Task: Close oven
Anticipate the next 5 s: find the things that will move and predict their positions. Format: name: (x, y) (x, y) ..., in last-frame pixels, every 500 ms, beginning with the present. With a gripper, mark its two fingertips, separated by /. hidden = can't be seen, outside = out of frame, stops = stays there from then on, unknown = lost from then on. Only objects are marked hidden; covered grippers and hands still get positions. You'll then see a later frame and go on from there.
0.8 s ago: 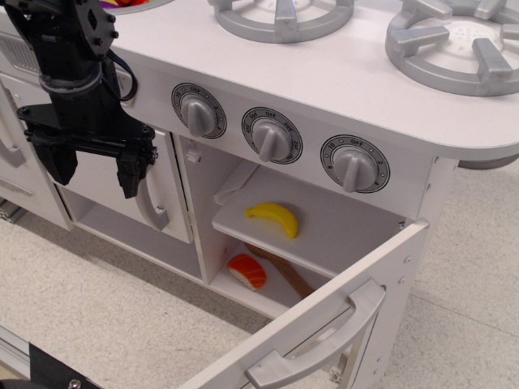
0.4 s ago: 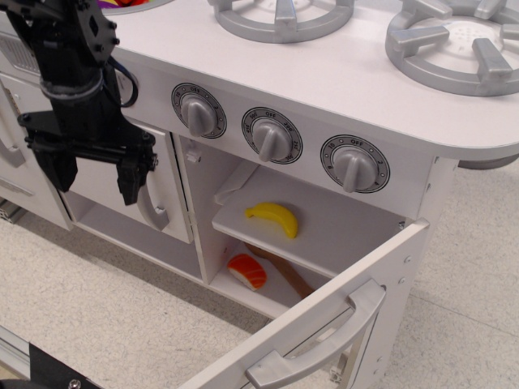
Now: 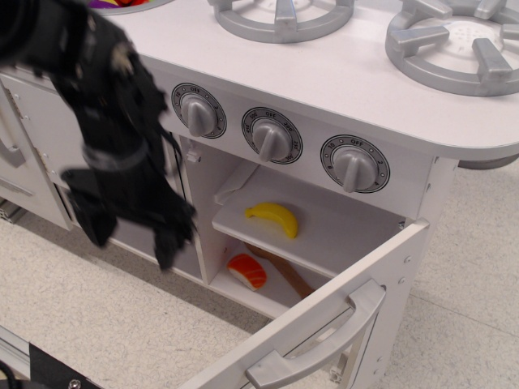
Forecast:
white oven door with window and gray handle: (315, 363) (315, 363) (315, 363) (311, 361) (289, 335) (277, 316) (275, 310) (276, 301) (277, 285) (282, 269) (287, 261)
black robot gripper: (100, 246)/(165, 270) (149, 314)/(215, 354) (170, 357)/(233, 387) (163, 343)/(224, 387) (143, 299)/(204, 338) (133, 294)/(199, 325) (144, 321)/(215, 346) (164, 311)/(230, 331) (177, 277)/(238, 293) (184, 251)/(244, 263) (183, 247)/(242, 259)

